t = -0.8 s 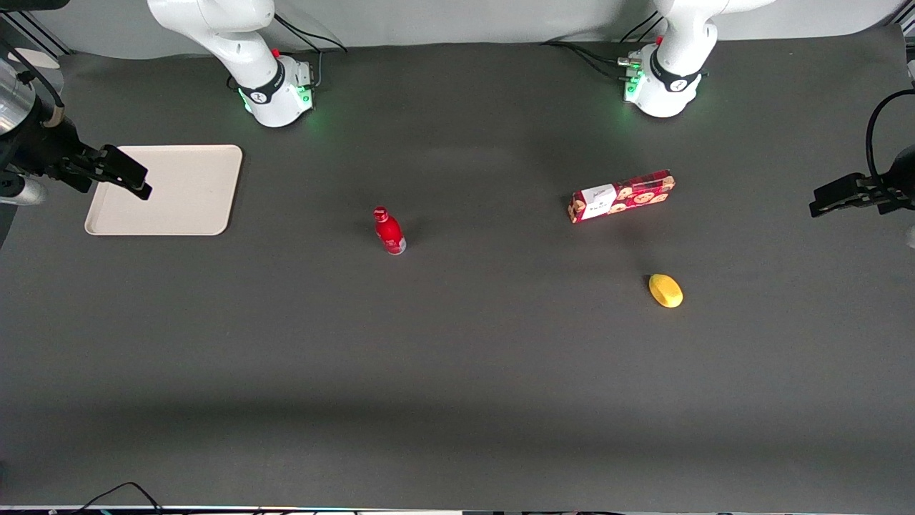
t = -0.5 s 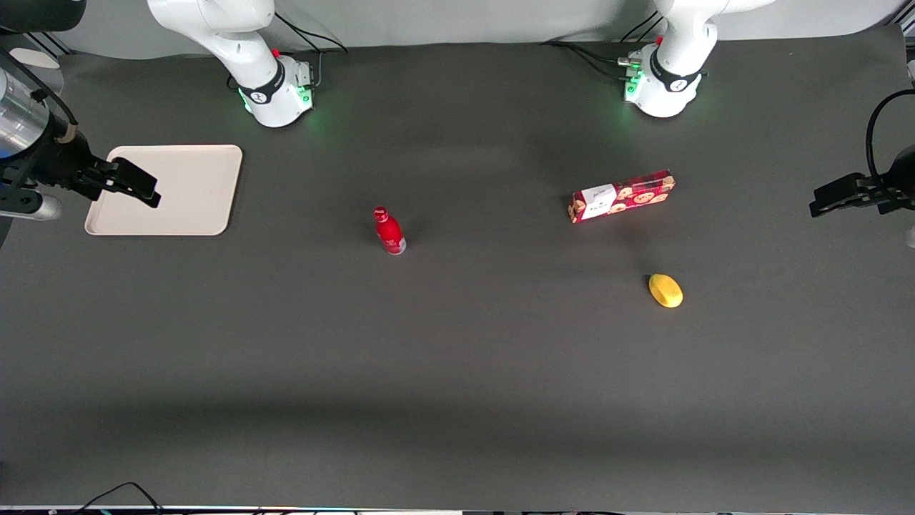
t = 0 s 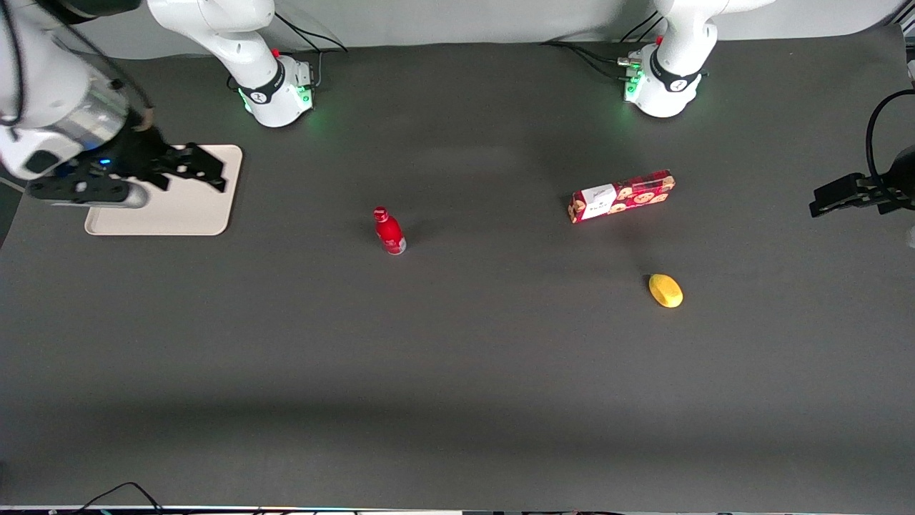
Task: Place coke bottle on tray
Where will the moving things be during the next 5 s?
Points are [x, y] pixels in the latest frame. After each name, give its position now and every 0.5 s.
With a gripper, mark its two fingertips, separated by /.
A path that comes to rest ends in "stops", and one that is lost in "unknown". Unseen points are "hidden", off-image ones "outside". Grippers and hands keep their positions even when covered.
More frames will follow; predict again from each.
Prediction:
red coke bottle: [390, 232] [390, 232] [390, 232] [390, 232] [390, 232] [390, 231] [379, 229] [330, 216] [239, 186] [151, 175] [63, 164]
gripper: [172, 186]/[224, 187] [306, 198]/[353, 202] [358, 230]/[399, 240] [368, 223]/[406, 234] [371, 219]/[401, 227] [379, 220]/[393, 224] [376, 216]/[390, 220] [331, 205]/[347, 208] [188, 144]/[208, 144] [25, 118]/[46, 116] outside/[14, 144]

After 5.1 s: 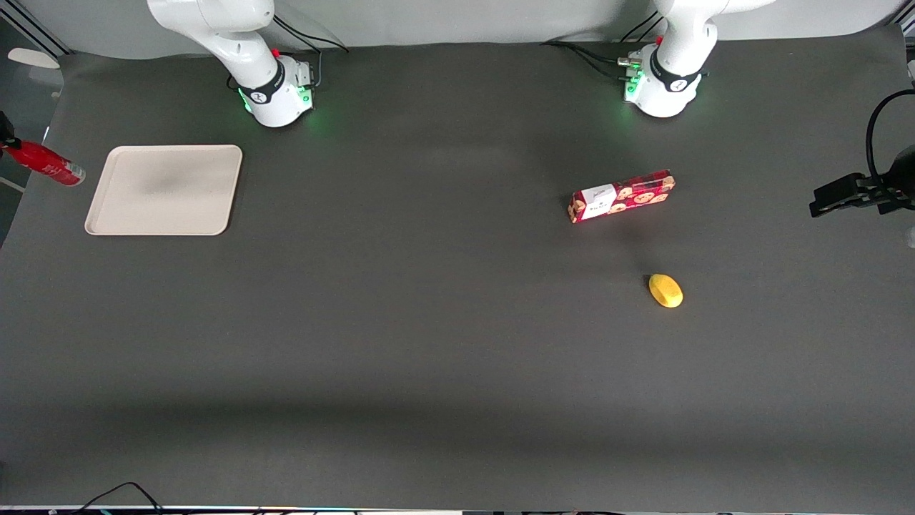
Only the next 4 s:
red coke bottle: [46, 162] [44, 164] [68, 178] [84, 192] [89, 194] stops
gripper: [4, 151]/[20, 147] [6, 153]/[21, 149] [34, 167]/[48, 163] [51, 181]/[65, 177] [62, 184]/[75, 181] [43, 188]/[79, 175] outside/[10, 160] outside/[43, 124] [105, 136]/[162, 135]

